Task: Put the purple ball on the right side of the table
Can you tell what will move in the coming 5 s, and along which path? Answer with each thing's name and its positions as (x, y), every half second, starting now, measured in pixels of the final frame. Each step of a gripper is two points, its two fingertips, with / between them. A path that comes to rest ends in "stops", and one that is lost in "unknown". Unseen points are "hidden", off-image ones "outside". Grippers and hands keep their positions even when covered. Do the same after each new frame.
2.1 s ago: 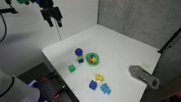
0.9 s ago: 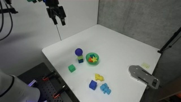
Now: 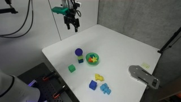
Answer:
purple ball: (79, 52) (79, 52) (79, 52) (79, 52) (79, 52) (79, 52) (79, 52) (79, 52) (80, 51) (84, 50) (88, 51)
gripper: (76, 32)/(69, 29) (78, 35)/(71, 32) (81, 37)/(75, 35) (82, 44)/(76, 40) (80, 47)/(77, 43) (78, 50)/(77, 45) (78, 53)/(78, 49) (79, 53)/(79, 49) (80, 51)/(78, 48) (85, 50)/(81, 48) (91, 52)/(86, 50)

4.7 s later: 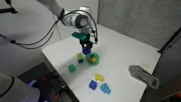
purple ball: (87, 51) (89, 52) (90, 52) (96, 55) (100, 57) (102, 59) (105, 61) (109, 66) (113, 71) (109, 73) (107, 75)
gripper: (89, 51)/(84, 49) (91, 52)/(85, 50) (93, 52)/(87, 50) (100, 55)/(93, 54) (106, 60)/(98, 60) (107, 60)/(100, 60) (108, 61)/(101, 61) (112, 64)/(105, 65) (116, 69)/(109, 70) (118, 69)/(109, 71) (119, 62)/(109, 64)

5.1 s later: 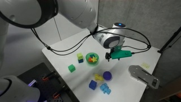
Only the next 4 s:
gripper: (118, 60)/(109, 61) (116, 53)/(106, 52) (112, 49)/(102, 46) (108, 48)/(98, 45) (103, 49)/(94, 45) (97, 45)/(89, 41) (93, 41)/(85, 37) (85, 37)/(77, 32) (79, 31)/(71, 26)

